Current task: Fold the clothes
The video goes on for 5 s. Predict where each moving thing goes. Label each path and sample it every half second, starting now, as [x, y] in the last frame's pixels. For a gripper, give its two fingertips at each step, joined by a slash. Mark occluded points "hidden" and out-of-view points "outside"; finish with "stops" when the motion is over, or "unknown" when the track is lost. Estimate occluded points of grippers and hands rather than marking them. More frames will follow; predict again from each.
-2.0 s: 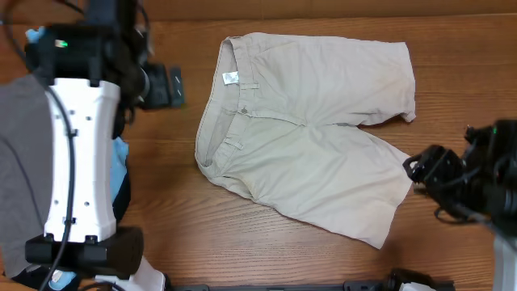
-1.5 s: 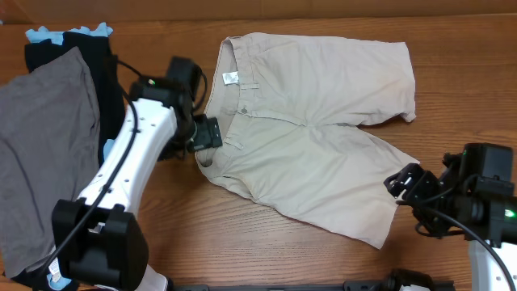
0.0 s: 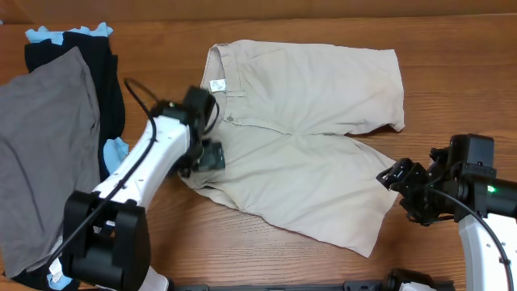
beige shorts: [297, 135] [297, 135] [297, 135] [297, 135] [297, 135] [297, 135] [297, 135] [297, 135] [290, 135] [267, 134] [256, 135]
robot's left gripper: [174, 170]/[213, 165] [190, 108]/[229, 113] [194, 111]/[230, 119] [177, 113]/[213, 117] [177, 114]/[213, 120] [198, 112]/[229, 120] [215, 115]/[236, 122] [226, 125]/[227, 125] [212, 104]/[212, 104] [175, 116]/[175, 116] [158, 123]/[158, 123]
robot's right gripper: [378, 177]/[401, 201] [378, 175]/[401, 198] [375, 174]/[398, 197] [375, 174]/[398, 196] [375, 174]/[398, 196] [375, 172]/[398, 195] [375, 171]/[399, 193] [375, 171]/[399, 193] [375, 170]/[399, 192] [374, 170]/[397, 192] [355, 138]/[357, 139]

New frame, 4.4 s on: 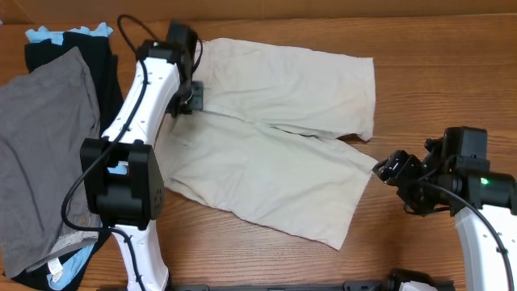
beige shorts: [269, 133] [259, 134] [248, 135] [244, 136] [244, 136] [245, 136] [246, 136] [261, 136] [273, 136] stops
robot's left gripper: [182, 111]/[182, 111] [158, 123]/[158, 123] [140, 126]/[174, 120] [121, 83]/[163, 75] [130, 77]/[173, 70] [131, 77]/[173, 70] [134, 81]/[177, 74] [150, 81]/[193, 77] [144, 71]/[190, 68] [129, 62]/[180, 58] [130, 154]/[177, 134]
robot's right gripper: [375, 169]/[398, 191] [365, 145]/[372, 150] [336, 145]/[336, 145] [326, 140]/[326, 140] [316, 160]/[316, 160] [312, 169]/[312, 169] [338, 161]/[339, 161] [360, 155]/[360, 155] [376, 138]/[384, 144] [392, 143]/[423, 162] [400, 183]/[435, 217]

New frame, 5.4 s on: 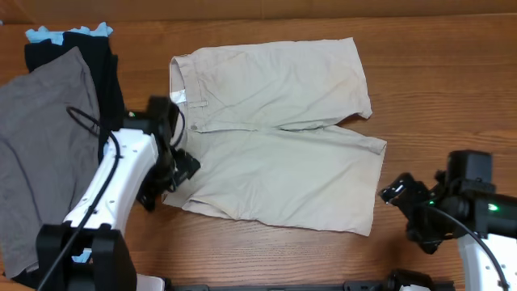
beige shorts: [273, 136] [274, 138] [275, 139] [275, 139] [275, 138] [275, 129] [272, 134] [271, 138] [260, 137] [255, 136] [255, 133]
robot's left gripper: [156, 206]/[187, 178] [175, 220]/[195, 195] [187, 205]/[188, 204] [187, 205]/[188, 204] [187, 205]/[188, 204] [188, 186]/[189, 185] [176, 160]/[176, 160] [163, 169]/[164, 169] [160, 135]/[161, 135] [159, 119]/[164, 114] [123, 124]/[158, 101]
robot's right gripper: [379, 195]/[408, 229] [374, 200]/[398, 229] [364, 218]/[384, 247] [343, 223]/[361, 247] [342, 228]/[350, 240] [363, 207]/[363, 207] [399, 185]/[399, 185] [387, 145]/[387, 145] [361, 111]/[361, 111] [345, 105]/[345, 105] [347, 100]/[379, 115]

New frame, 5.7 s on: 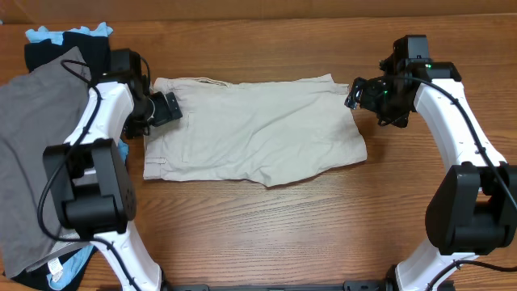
beige shorts: [254, 130] [250, 131] [243, 131] [241, 130] [242, 123] [287, 120] [314, 118] [297, 121] [273, 124] [273, 124] [292, 131]
robot's left gripper: [145, 131]/[177, 116] [138, 136]/[171, 125] [156, 130]/[157, 130] [149, 115]/[150, 115] [186, 90]/[186, 90] [277, 80]/[277, 80] [305, 82]/[305, 82] [245, 75]/[245, 75] [231, 80]/[231, 80] [230, 80]/[230, 80] [271, 96]/[272, 96]
robot's right gripper: [347, 103]/[381, 116] [347, 104]/[381, 117] [356, 108]/[369, 114] [341, 114]/[341, 114] [328, 143]/[328, 143] [327, 143]/[327, 143] [327, 144]/[328, 144] [347, 130]/[347, 130] [342, 128]/[342, 128] [343, 141]/[343, 141] [341, 140]/[341, 140]

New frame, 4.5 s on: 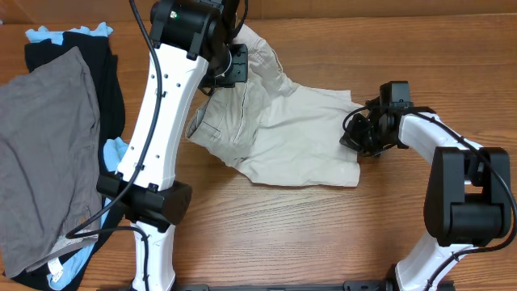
beige shorts: [273, 124] [292, 131] [301, 133] [302, 133] [302, 133] [302, 133] [302, 133] [302, 133] [302, 130] [317, 109] [387, 69]
robot's left gripper: [230, 80]/[230, 80] [271, 96]/[272, 96] [321, 105]/[322, 105] [317, 105]/[355, 103] [275, 73]/[310, 69] [197, 47]/[232, 43] [169, 46]/[208, 43] [165, 47]/[204, 45] [160, 46]/[200, 45] stops
robot's right gripper: [343, 141]/[343, 141] [341, 140]/[341, 140] [340, 140]/[340, 140] [344, 138]/[344, 138] [371, 124]/[382, 138] [360, 133]/[379, 150] [341, 130]/[370, 142] [331, 136]/[357, 146] [338, 135]/[344, 138] [346, 107]/[347, 107] [429, 91]/[429, 91]

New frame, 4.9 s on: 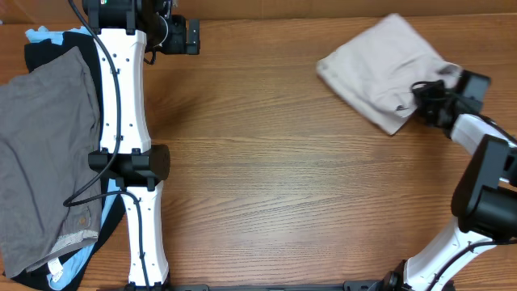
beige shorts: [386, 73] [393, 55] [402, 53] [415, 54] stops
robot's right gripper: [420, 91]/[421, 92] [408, 75]/[408, 77] [417, 72]/[417, 73] [429, 65]/[428, 71] [424, 52]/[435, 84] [447, 65]/[469, 100] [433, 97]/[457, 129] [405, 105]/[448, 111] [376, 143]/[415, 140] [371, 155]/[409, 154] [368, 163]/[405, 165]

